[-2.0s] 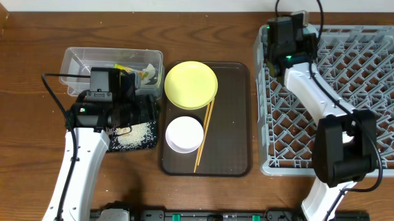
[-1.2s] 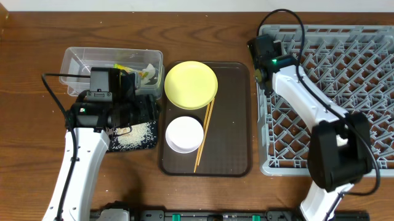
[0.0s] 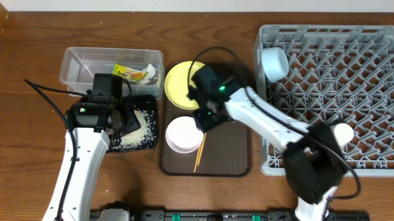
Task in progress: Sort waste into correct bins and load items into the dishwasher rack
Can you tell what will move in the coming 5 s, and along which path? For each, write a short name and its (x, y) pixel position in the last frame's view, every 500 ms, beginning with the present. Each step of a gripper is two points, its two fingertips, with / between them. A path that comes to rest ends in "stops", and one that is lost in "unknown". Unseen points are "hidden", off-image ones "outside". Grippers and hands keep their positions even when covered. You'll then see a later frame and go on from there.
pale pink bowl: (184, 134) (206, 106) (251, 76) (328, 42) (346, 41) (326, 44) (310, 54) (307, 57) stops
yellow plate: (191, 85) (191, 85) (191, 85) (191, 85) (191, 85) (191, 85) (191, 85) (191, 85) (191, 85) (199, 77) (220, 57)
robot's right gripper: (198, 127)/(208, 121) (207, 123)/(207, 123) (282, 61)/(282, 61) (369, 25)/(369, 25) (355, 39)/(355, 39) (333, 49)/(333, 49) (308, 56)/(323, 54) (238, 49)/(254, 46) (211, 81)/(223, 79) (216, 83)/(216, 83) (238, 54)/(238, 54)

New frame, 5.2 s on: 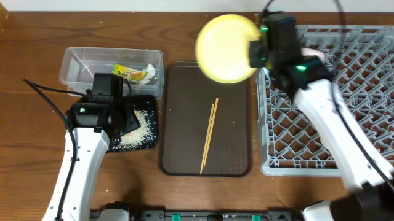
yellow plate: (228, 48) (277, 63) (326, 78) (315, 92) (313, 99) (315, 98) stops
wooden chopstick: (211, 132) (211, 132) (211, 132) (211, 132) (211, 132) (211, 132) (211, 132) (214, 133) (218, 134) (225, 130) (242, 113)
robot's right gripper: (267, 42)/(267, 42) (350, 47)/(350, 47) (362, 59)/(362, 59) (338, 71)/(348, 68) (320, 72)/(335, 70) (251, 81)/(266, 76) (216, 119)/(229, 117) (211, 131)/(223, 130) (218, 131)/(222, 131) (222, 132)/(222, 132) (258, 99)/(258, 99)

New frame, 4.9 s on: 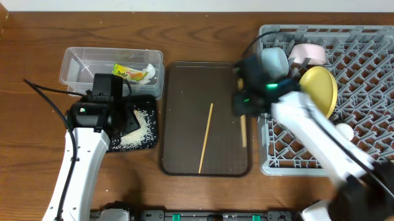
wooden chopstick: (206, 138) (206, 138) (206, 138) (206, 138) (206, 138) (211, 138) (233, 133) (274, 121) (275, 124) stops
robot's left gripper: (110, 132)/(130, 123) (110, 132)/(130, 123) (110, 132)/(130, 123) (110, 132)/(130, 123) (110, 132)/(130, 123) (110, 132)/(130, 123) (110, 132)/(130, 123) (110, 132)/(130, 123) (110, 132)/(130, 123) (113, 126)/(133, 117) (132, 140)/(153, 138)
robot's right gripper: (246, 103)/(246, 103) (281, 107)/(282, 107) (274, 105)/(282, 105) (223, 97)/(237, 94) (202, 128)/(213, 126) (212, 134)/(212, 134) (231, 117)/(231, 117) (281, 110)/(281, 110) (274, 113)/(284, 113) (270, 95)/(287, 95) (259, 96)/(291, 94)

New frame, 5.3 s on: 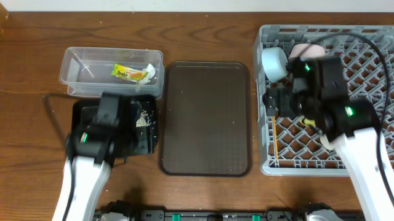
robot's left gripper: (131, 141)/(152, 140) (123, 147)/(145, 147) stops
robot's right gripper: (265, 99)/(298, 96) (274, 128)/(307, 124) (274, 142)/(307, 139) (277, 140)/(310, 137) (289, 125)/(324, 122) (284, 125)/(319, 121) stops

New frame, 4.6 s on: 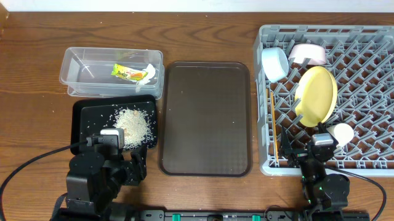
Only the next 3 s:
robot's left gripper: (123, 147)/(145, 147) (123, 147)/(145, 148) (115, 142)/(137, 141) (117, 123)/(138, 123) stops

